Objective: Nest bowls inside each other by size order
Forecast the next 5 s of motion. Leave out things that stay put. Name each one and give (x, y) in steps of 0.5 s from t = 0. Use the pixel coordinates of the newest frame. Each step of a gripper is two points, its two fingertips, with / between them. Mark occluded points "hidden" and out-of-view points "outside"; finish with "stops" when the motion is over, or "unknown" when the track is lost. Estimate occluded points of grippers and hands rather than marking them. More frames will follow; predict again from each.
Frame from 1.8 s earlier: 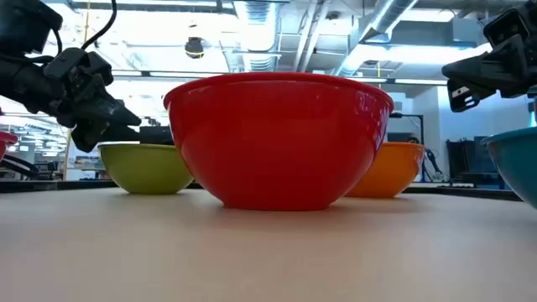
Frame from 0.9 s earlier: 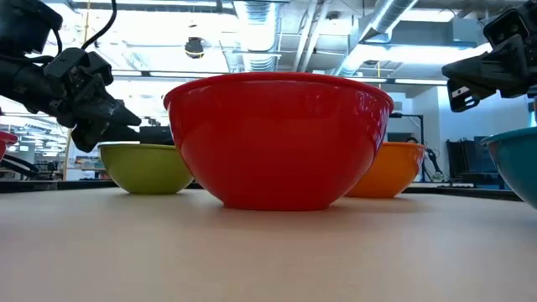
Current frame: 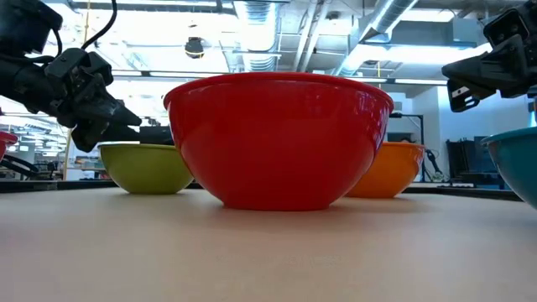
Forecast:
orange bowl: (375, 169) (375, 169) (375, 169) (375, 169) (375, 169) (375, 169) (375, 169) (375, 169) (371, 169) (342, 115) (298, 79)
robot's left gripper: (137, 136)/(136, 123) (139, 135)/(144, 121) (149, 107)/(154, 87) (159, 75)/(169, 67) (163, 96)/(172, 90) stops
robot's right gripper: (443, 90)/(442, 91) (443, 90)/(442, 91) (430, 59)/(430, 60) (403, 71)/(404, 73) (395, 126)/(405, 130) (387, 153)/(403, 157) (387, 175)/(402, 178) (393, 184)/(396, 185) (390, 172)/(390, 172) (362, 125)/(363, 126) (327, 97)/(328, 98)

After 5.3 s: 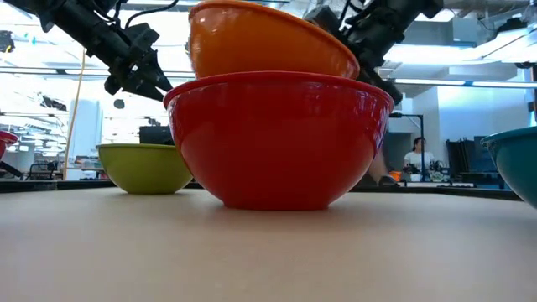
orange bowl: (271, 58) (268, 122) hidden hidden hidden hidden hidden hidden hidden hidden hidden
robot's left gripper: (164, 98)/(171, 92) (164, 98)/(172, 91) (165, 98)/(172, 90) (165, 98)/(172, 91) (164, 99)/(172, 91) (164, 99)/(171, 91) (164, 99)/(172, 91) (156, 106)/(164, 100) (139, 120)/(147, 115) (134, 123)/(143, 117) (133, 123)/(142, 118)
robot's right gripper: (307, 113)/(308, 114) (310, 154)/(312, 155) (315, 159)/(316, 160) (312, 156)/(319, 161) (305, 151)/(322, 162) (310, 127)/(328, 142) (311, 100)/(326, 116) (251, 112)/(262, 124) (195, 132)/(206, 144) (188, 148)/(200, 156) (185, 142)/(196, 150)

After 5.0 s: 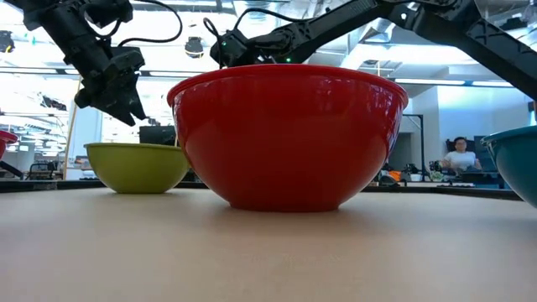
green bowl: (138, 168) (138, 168) (138, 168) (138, 168) (154, 162) (156, 159) hidden (261, 40) (287, 4) (282, 34) (264, 90)
robot's left gripper: (133, 123)/(142, 118) (133, 123)/(142, 118) (133, 123)/(142, 118) (133, 123)/(142, 118) (133, 123)/(142, 118) (137, 121)/(145, 116) (148, 112)/(156, 105) (151, 111)/(156, 105) (150, 112)/(157, 102) (147, 111)/(157, 98) (142, 112)/(149, 102)
robot's right gripper: (185, 142)/(196, 150) (187, 139)/(196, 146) (181, 139)/(197, 150) (181, 145)/(198, 156) (176, 175)/(192, 186) (189, 169)/(190, 170) (245, 154)/(246, 155) (277, 70)/(277, 71) (297, 13)/(298, 15) (283, 86)/(283, 87) (285, 136)/(287, 137)

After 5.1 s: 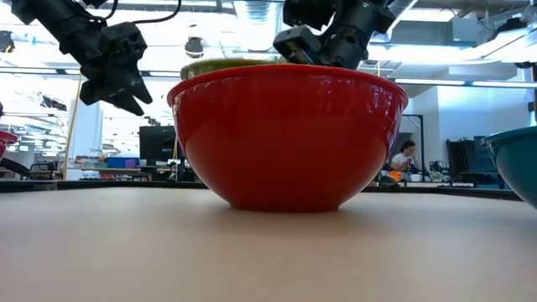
teal bowl: (534, 169) (534, 169) (534, 169) (534, 169) (534, 169) (534, 169) (534, 169) (534, 169) (534, 168) (529, 137) (474, 27)
robot's right gripper: (291, 141)/(293, 142) (302, 151)/(303, 152) (306, 165)/(308, 166) (301, 154)/(310, 159) (307, 122)/(323, 134) (409, 74)/(418, 92) (514, 84)/(501, 102) outside outside/(532, 212) outside (480, 53)/(479, 55)

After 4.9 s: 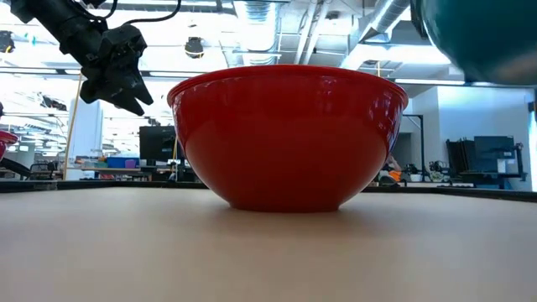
teal bowl: (502, 30) (363, 15) hidden hidden hidden hidden hidden hidden hidden hidden hidden
small pink bowl: (1, 151) (1, 151) (1, 151) (1, 151) (1, 151) (1, 151) (1, 151) (1, 151) (2, 150) (3, 150) (102, 5)
robot's left gripper: (143, 112)/(150, 103) (147, 108)/(154, 99) (147, 108)/(154, 99) (147, 108)/(154, 99) (147, 108)/(154, 99) (147, 108)/(153, 99) (88, 55)/(71, 18) (9, 97)/outside outside outside (18, 78)/(18, 78)
robot's right gripper: (505, 79)/(505, 81) (350, 36)/(350, 38) (300, 124)/(301, 125) (299, 159)/(300, 160) (296, 157)/(303, 162) (294, 112)/(303, 122) (270, 59)/(278, 73) (252, 33)/(260, 51) (265, 39)/(271, 56) (271, 45)/(276, 60) (299, 65)/(303, 78)

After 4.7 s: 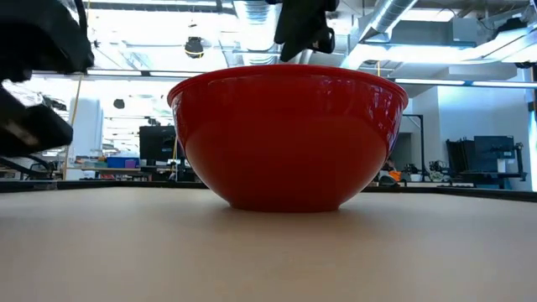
small pink bowl: hidden (102, 5) (227, 47) (248, 57) (268, 68) (281, 74) hidden hidden hidden hidden hidden
robot's left gripper: outside (144, 24)/(144, 24) (222, 56)/(222, 56) (237, 56)/(237, 56) (239, 52)/(244, 46) (202, 8)/outside (181, 36)/(180, 16) (182, 29)/(181, 8) (182, 28)/(181, 8) (179, 23)/(175, 1) outside
robot's right gripper: (272, 49)/(277, 64) (322, 68)/(324, 81) (274, 8)/(282, 22) (262, 41)/(270, 51) (276, 63)/(276, 63) (292, 99)/(292, 99) (295, 131)/(295, 131) (290, 157)/(291, 157) (291, 153)/(301, 159) (302, 99)/(311, 109) outside

